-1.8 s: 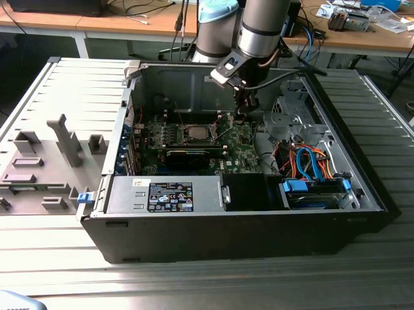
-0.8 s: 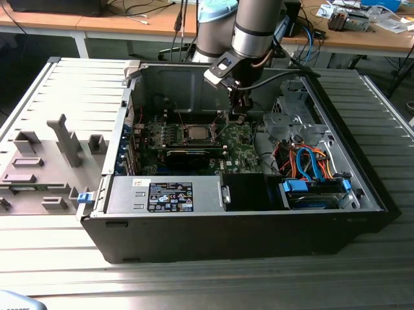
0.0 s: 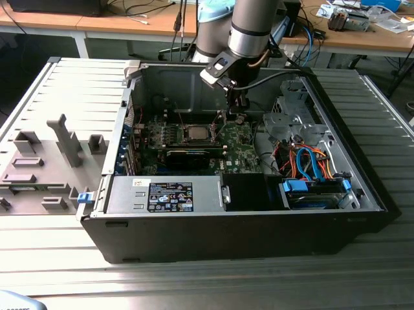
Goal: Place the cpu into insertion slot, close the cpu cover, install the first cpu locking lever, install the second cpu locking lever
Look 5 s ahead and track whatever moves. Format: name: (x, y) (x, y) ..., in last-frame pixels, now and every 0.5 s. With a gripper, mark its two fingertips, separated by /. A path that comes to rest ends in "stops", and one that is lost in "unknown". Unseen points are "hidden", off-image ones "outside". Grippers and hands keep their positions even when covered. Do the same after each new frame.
gripper: (231, 120)/(231, 120) (230, 120)/(230, 120) (229, 120)/(229, 120) (227, 120)/(227, 120) (226, 120)/(226, 120) (224, 120)/(224, 120) (223, 120)/(223, 120) (222, 120)/(222, 120) stops

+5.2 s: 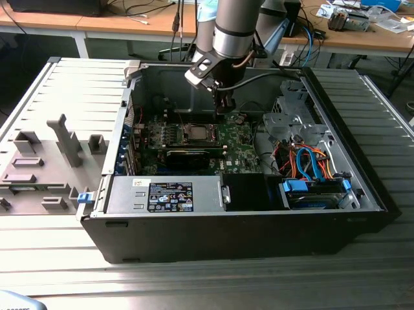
metal CPU socket cover: (213, 123) (212, 123) (211, 123) (211, 123) (211, 123) (210, 124) (210, 124) (207, 125) (204, 126) (202, 128) (199, 129)
gripper: (219, 121)/(219, 121) (217, 122)/(217, 122) (216, 123)/(216, 123) (215, 124)/(215, 124) (214, 126)/(214, 126) (213, 128)/(213, 128) (213, 129)/(213, 129) (212, 130)/(212, 130) (210, 132)/(210, 131) (204, 132)/(204, 132) (198, 132)/(198, 132)

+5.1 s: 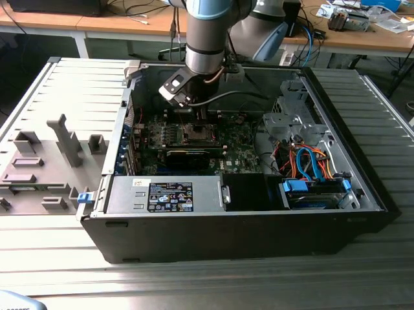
gripper: (197, 132)/(197, 132) (193, 134)/(193, 133) (202, 122)/(202, 122) stops

